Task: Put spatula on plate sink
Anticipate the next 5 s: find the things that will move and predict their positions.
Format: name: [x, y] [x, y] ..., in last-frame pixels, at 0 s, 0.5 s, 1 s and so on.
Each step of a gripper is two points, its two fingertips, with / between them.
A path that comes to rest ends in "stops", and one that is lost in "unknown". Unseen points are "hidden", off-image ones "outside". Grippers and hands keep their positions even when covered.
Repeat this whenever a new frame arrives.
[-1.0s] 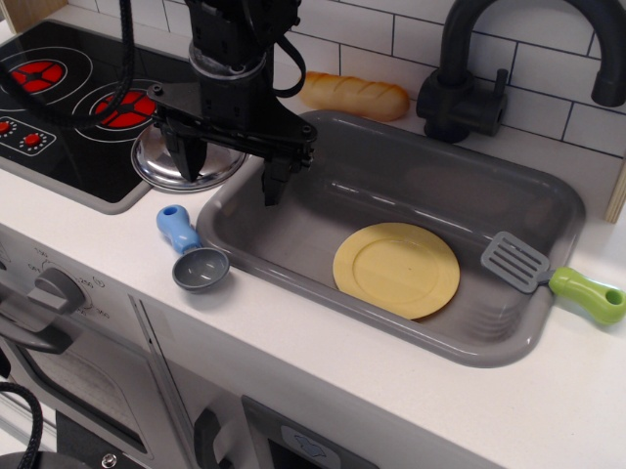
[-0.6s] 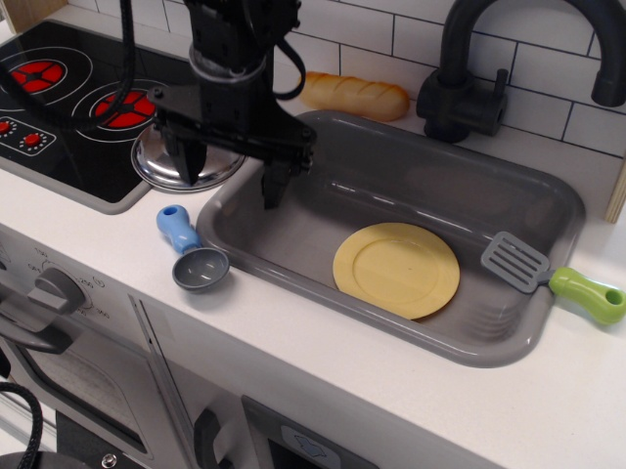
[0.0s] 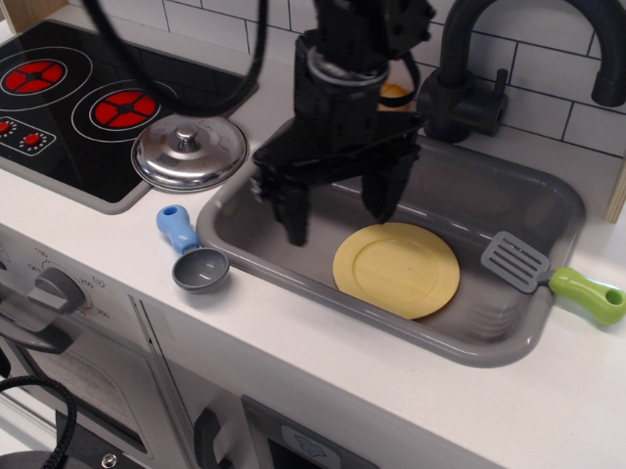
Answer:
gray spatula with green handle: [555, 278] [555, 278] [555, 278] [555, 278] [555, 278] [554, 279] [553, 283] [489, 234] [413, 221] [381, 240] [385, 247]
black robot gripper: [297, 243]/[382, 221] [396, 289]/[454, 238] [463, 292]/[513, 239] [530, 295]/[571, 240] [564, 328]/[601, 271] [567, 326]/[601, 280] [573, 316]/[589, 290] [502, 263]/[519, 241] [424, 249]/[443, 228] [392, 264]/[415, 241] [393, 257]/[426, 228]

